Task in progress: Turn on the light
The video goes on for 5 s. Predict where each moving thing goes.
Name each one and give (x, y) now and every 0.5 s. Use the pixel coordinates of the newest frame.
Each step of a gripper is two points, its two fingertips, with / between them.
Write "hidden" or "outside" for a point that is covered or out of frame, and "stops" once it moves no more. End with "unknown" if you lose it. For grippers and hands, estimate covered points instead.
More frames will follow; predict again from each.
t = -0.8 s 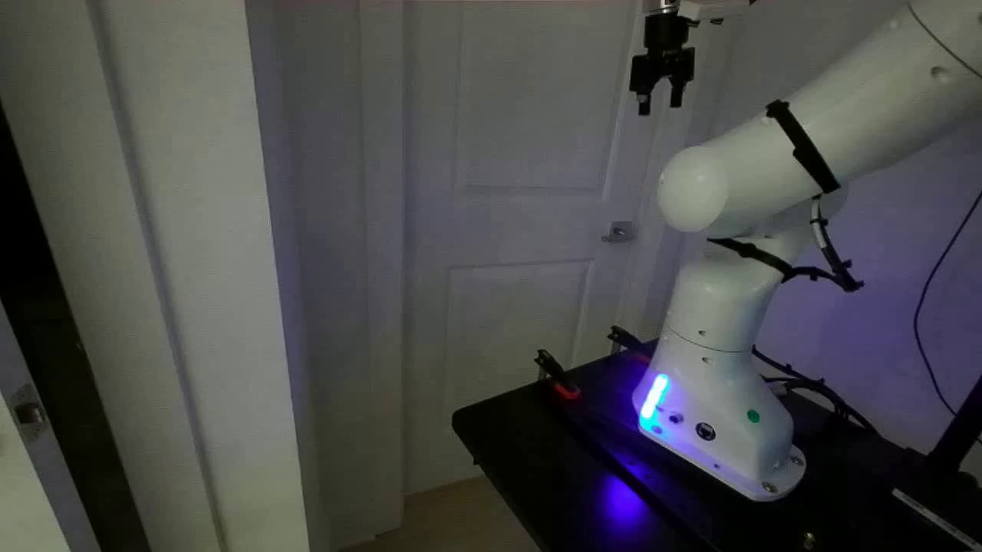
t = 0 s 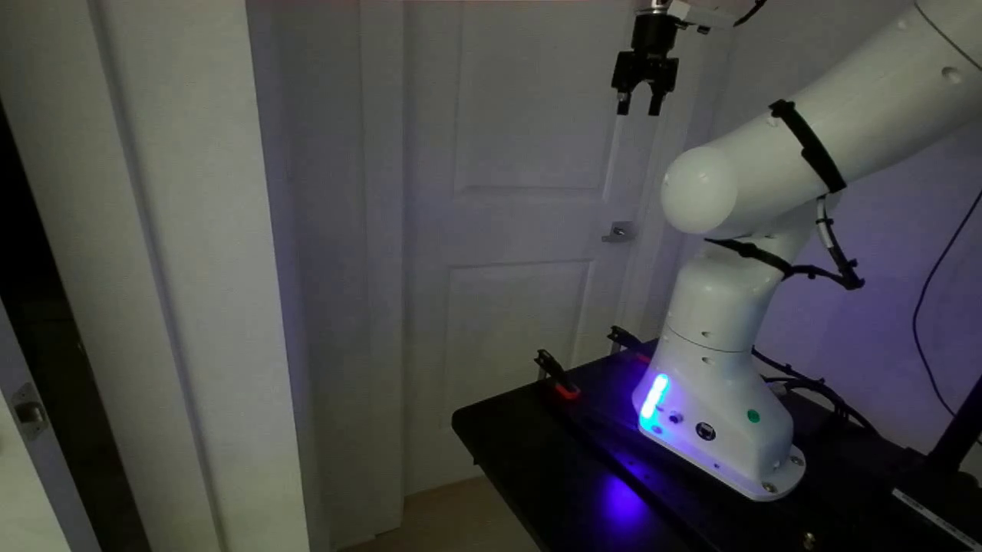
gripper: (650, 117)/(622, 115) (597, 132)/(575, 115) (548, 142)/(532, 121) (507, 142)/(493, 124) (475, 133)/(462, 117) (447, 124)/(433, 110) (425, 124)/(411, 114) (404, 137)/(396, 135) (394, 149)/(394, 149) (367, 156)/(367, 156) (344, 156)/(344, 156)

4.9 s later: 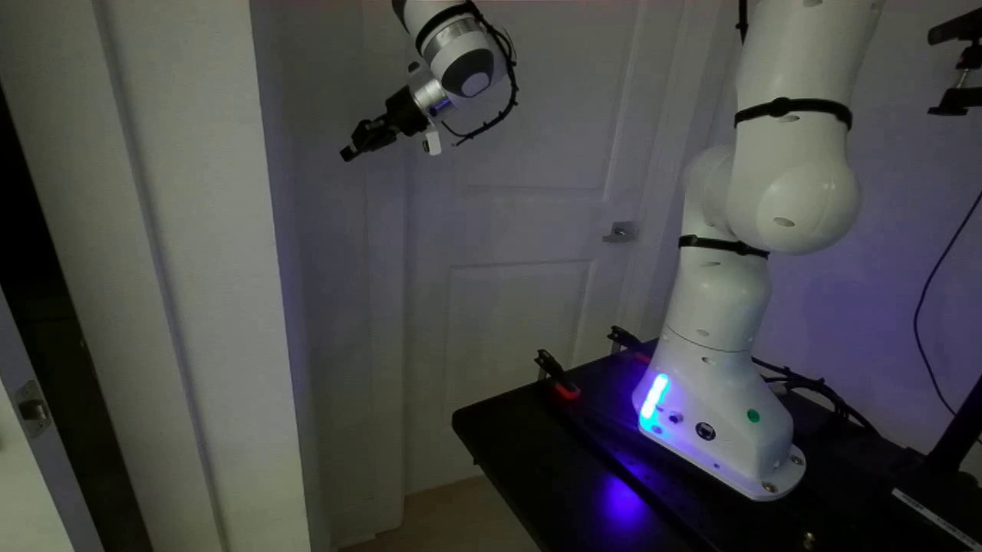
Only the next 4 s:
gripper: (347, 157)/(346, 157) (328, 146)/(328, 146) (314, 137)/(314, 137) (301, 140)/(301, 140) (299, 144)/(299, 144) (302, 146)/(301, 146) (326, 172)/(326, 172) (359, 192)/(348, 191) (379, 176)/(349, 162)

